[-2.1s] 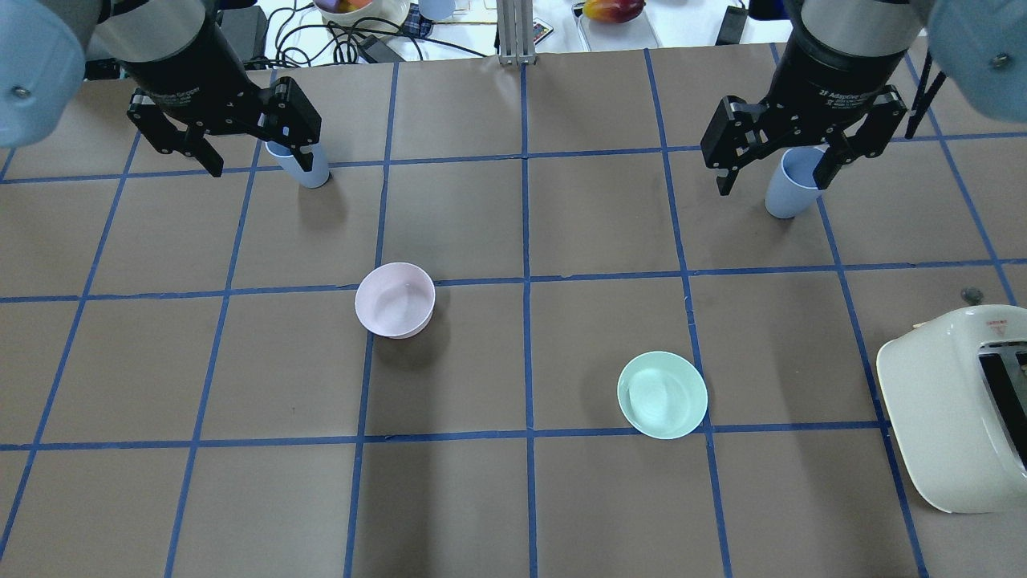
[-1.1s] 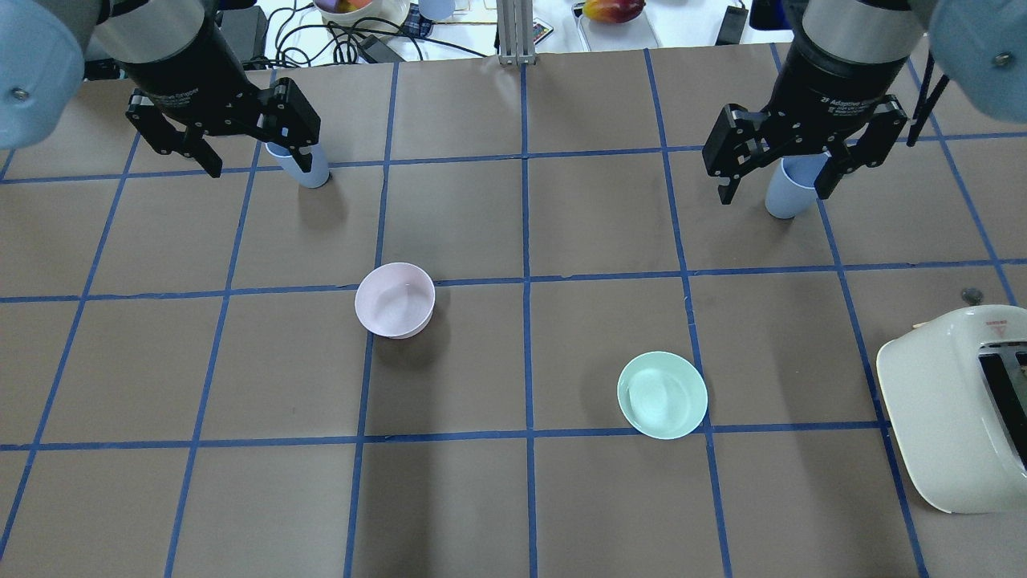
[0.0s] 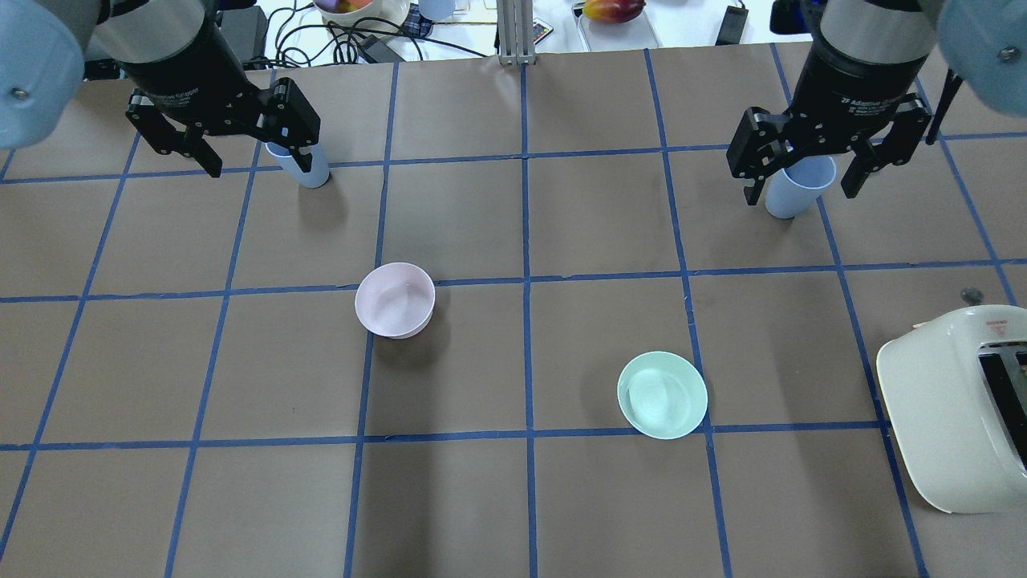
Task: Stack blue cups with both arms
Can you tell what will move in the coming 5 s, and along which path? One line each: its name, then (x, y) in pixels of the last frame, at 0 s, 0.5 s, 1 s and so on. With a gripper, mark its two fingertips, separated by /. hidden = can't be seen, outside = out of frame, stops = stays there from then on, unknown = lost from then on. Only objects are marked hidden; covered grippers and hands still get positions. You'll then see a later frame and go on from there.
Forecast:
blue cup: (298, 153) (298, 153) (298, 153) (298, 153) (298, 153) (297, 153) (295, 154) (328, 157) (423, 163) (475, 185) (510, 212)
robot's left gripper: (223, 171)/(305, 165) (223, 171)/(305, 165) (223, 170)/(305, 164) (256, 137)/(327, 134) (282, 93)/(339, 96) (279, 128)/(332, 131) (297, 149)/(321, 150) (326, 139)/(329, 139) (434, 142)/(437, 142) (522, 185)/(525, 185) (540, 204)/(543, 203)
robot's right gripper: (752, 199)/(841, 193) (809, 186)/(896, 179) (827, 151)/(910, 141) (830, 142)/(909, 131) (853, 145)/(920, 134) (853, 152)/(916, 141) (844, 154)/(903, 145) (838, 162)/(895, 154) (833, 166)/(888, 159) (817, 170)/(870, 166) (812, 179)/(855, 176)

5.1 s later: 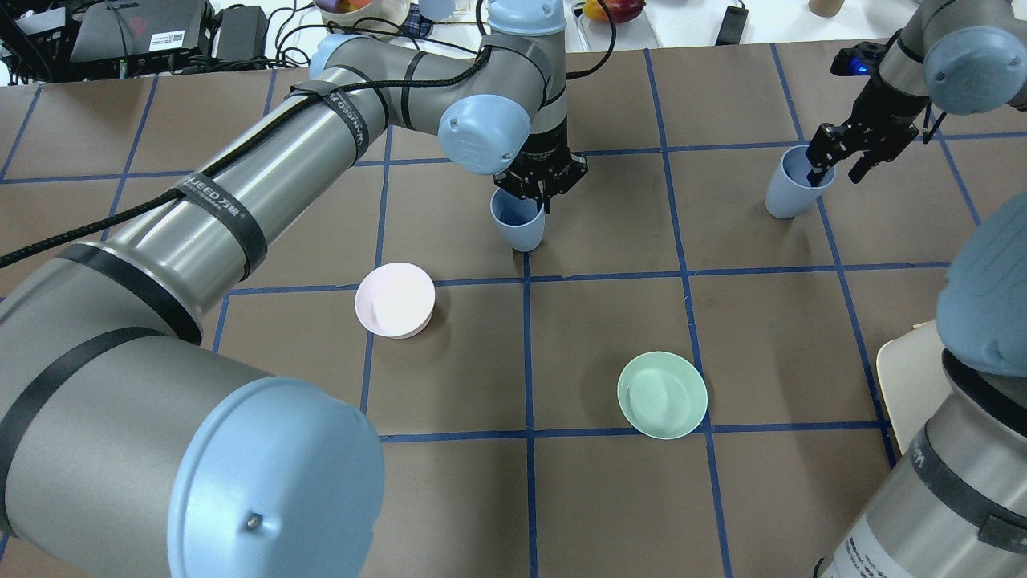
blue cup: (799, 181) (806, 190) (761, 166) (710, 138) (610, 140) (534, 149) (525, 167) (526, 179) (524, 189) stops
robot's left gripper: (540, 207)/(543, 206) (521, 196)/(557, 190) (468, 155)/(537, 143) (366, 227)/(451, 216) (344, 202)/(423, 196) (277, 158)/(357, 155) (242, 167)/(326, 160) stops
robot's right gripper: (814, 181)/(851, 178) (828, 191)/(833, 191) (834, 176)/(837, 176) (743, 140)/(747, 140) (614, 144)/(618, 144) (558, 156)/(562, 157) (552, 172)/(555, 172) (553, 185)/(557, 185) (551, 187)/(559, 188) (531, 164)/(588, 171) (605, 116)/(675, 117)

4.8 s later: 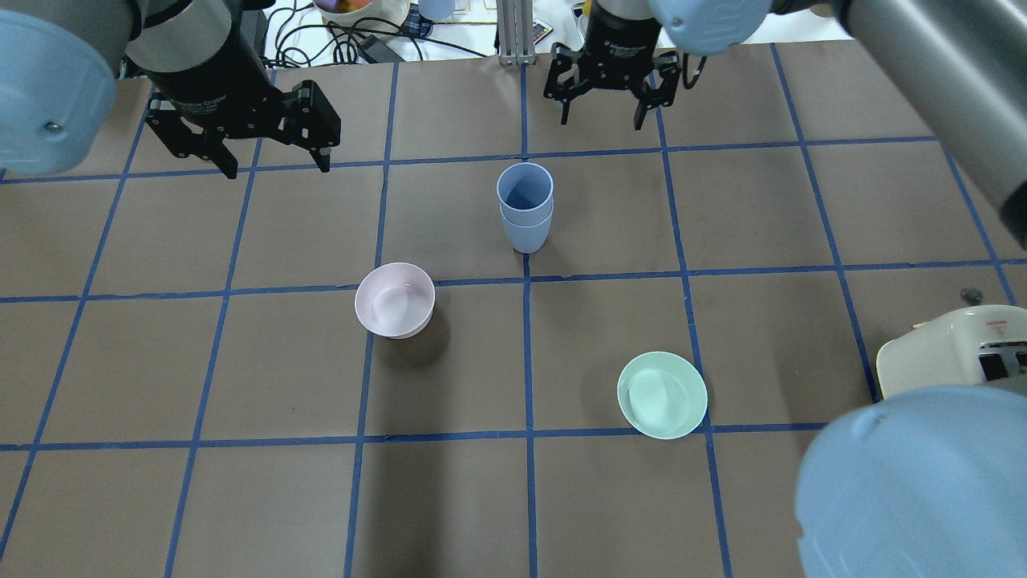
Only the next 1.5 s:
robot's right gripper: (570, 122)/(637, 127) (676, 139)/(750, 132) (713, 162)/(796, 152) (723, 167)/(813, 156)

